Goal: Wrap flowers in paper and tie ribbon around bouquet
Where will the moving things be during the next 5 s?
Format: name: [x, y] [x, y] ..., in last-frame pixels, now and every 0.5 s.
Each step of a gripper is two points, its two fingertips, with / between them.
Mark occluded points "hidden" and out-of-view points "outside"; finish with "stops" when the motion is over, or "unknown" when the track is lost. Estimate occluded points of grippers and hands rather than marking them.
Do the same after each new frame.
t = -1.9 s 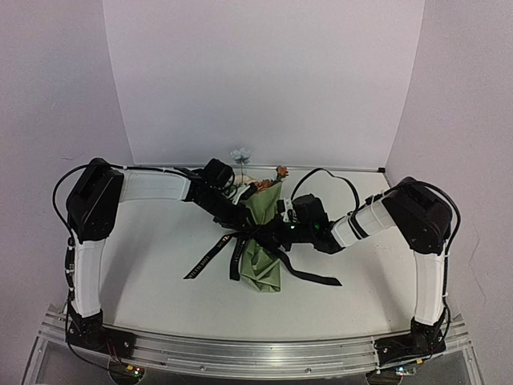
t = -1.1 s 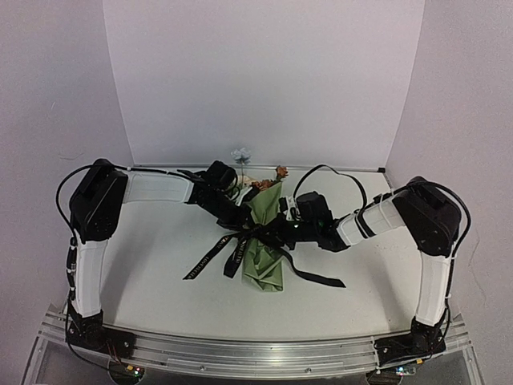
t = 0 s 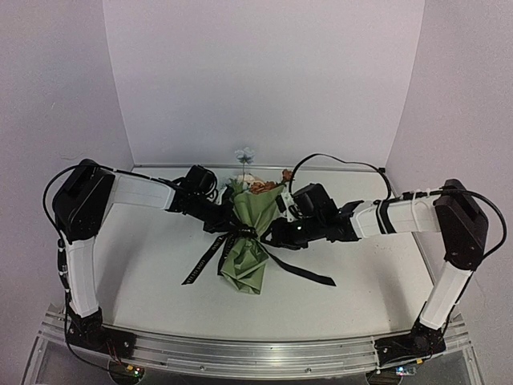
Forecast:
flower bouquet wrapped in green paper: [251, 225] [249, 230] [251, 235] [249, 239] [253, 239] [257, 241] [257, 242] [258, 244] [260, 245] stops
black ribbon with gold lettering: [248, 257] [247, 260] [249, 263] [250, 265] [253, 266] [256, 270] [256, 270] [257, 271] [257, 273] stops
left gripper: [242, 229]/[239, 232] [252, 237]/[249, 240] [254, 240]/[251, 243] [251, 240]/[249, 244] [252, 239]/[250, 243] [253, 243]/[250, 248] [255, 248]/[253, 252] [258, 252]/[256, 255] [257, 254]/[254, 258] [253, 254]/[250, 258] [253, 257]/[249, 260]
right gripper: [261, 241]/[261, 237] [255, 262]/[255, 256] [251, 257]/[252, 251] [247, 248]/[248, 243] [244, 259]/[244, 252] [248, 276]/[247, 269] [254, 273]/[253, 267] [259, 270]/[258, 265] [258, 261]/[257, 255] [258, 270]/[255, 262] [261, 272]/[257, 264]

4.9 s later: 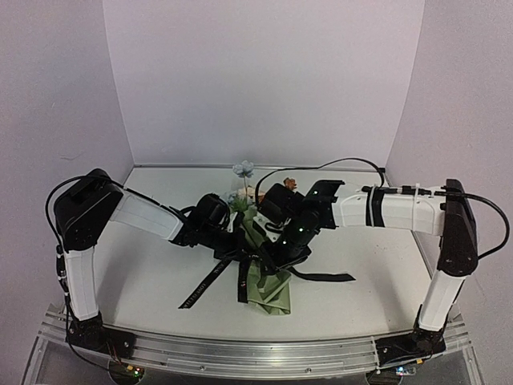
left gripper: [252, 254]/[249, 258] [253, 263]/[250, 267] [255, 262]/[252, 266] [256, 264]/[252, 268] [257, 258]/[256, 263] [259, 257]/[257, 262] [261, 257]/[259, 261] [262, 250]/[261, 253] [263, 249]/[262, 253] [263, 249]/[262, 253] [258, 249]/[258, 252]
right gripper: [263, 273]/[259, 265] [254, 270]/[253, 263] [244, 264]/[244, 259] [244, 266]/[244, 260] [240, 261]/[240, 256] [245, 266]/[246, 260] [250, 270]/[251, 264] [251, 281]/[256, 267] [249, 289]/[253, 273] [249, 283]/[251, 275] [258, 282]/[259, 276]

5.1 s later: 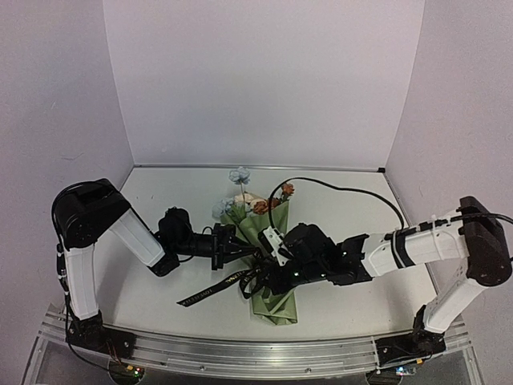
flower bouquet wrapped in green paper: [262, 249] [262, 249] [262, 249] [262, 250] [258, 250] [250, 247] [244, 249] [239, 250] stops
black ribbon with gold lettering: [257, 278] [260, 277] [259, 277] [257, 276] [251, 274] [246, 271] [241, 270] [237, 271] [238, 271] [239, 273] [239, 276]
left gripper: [257, 249]/[256, 252] [248, 257]/[246, 260] [236, 257]/[234, 260] [225, 255]/[223, 258] [214, 249]/[212, 253] [203, 246]/[201, 249] [195, 245]/[194, 248] [189, 247]/[188, 250] [190, 243]/[189, 246] [194, 243]/[192, 246] [195, 245]/[193, 248]
right gripper: [260, 282]/[261, 277] [281, 287]/[280, 280] [295, 281]/[293, 275] [304, 280]/[301, 274] [304, 284]/[302, 278] [304, 283]/[302, 277] [299, 291]/[296, 285] [297, 295]/[294, 289] [300, 294]/[298, 289] [307, 301]/[304, 296] [287, 285]/[285, 280]

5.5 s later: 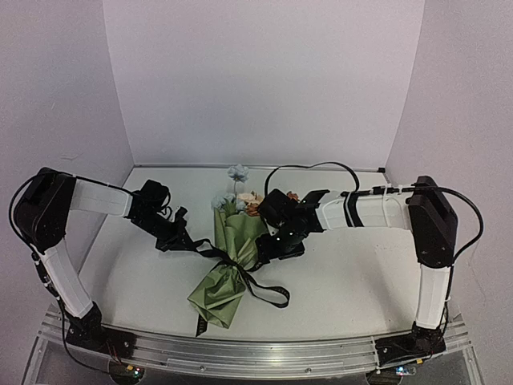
flower bouquet wrapped in green paper: [236, 252] [236, 252] [236, 252] [236, 252] [236, 252] [236, 253] [241, 254] [248, 254] stops
black ribbon with gold lettering: [239, 278] [239, 279] [239, 279] [239, 280] [240, 281] [243, 283] [246, 286] stops
left gripper: [196, 247]/[195, 250] [196, 251]/[194, 254] [196, 253]/[195, 256] [196, 255]/[194, 258] [196, 256]/[193, 260] [203, 254]/[195, 266] [223, 264]/[217, 277] [233, 254]/[226, 264] [208, 216]/[202, 227] [182, 178]/[178, 190] [171, 160]/[167, 172]
right gripper: [261, 264]/[258, 258] [257, 268]/[255, 263] [252, 271]/[251, 265] [255, 276]/[253, 271] [260, 281]/[258, 277] [287, 277]/[283, 274] [299, 270]/[293, 268] [306, 266]/[300, 266] [322, 258]/[316, 257] [339, 249]/[332, 249] [346, 245]/[340, 245]

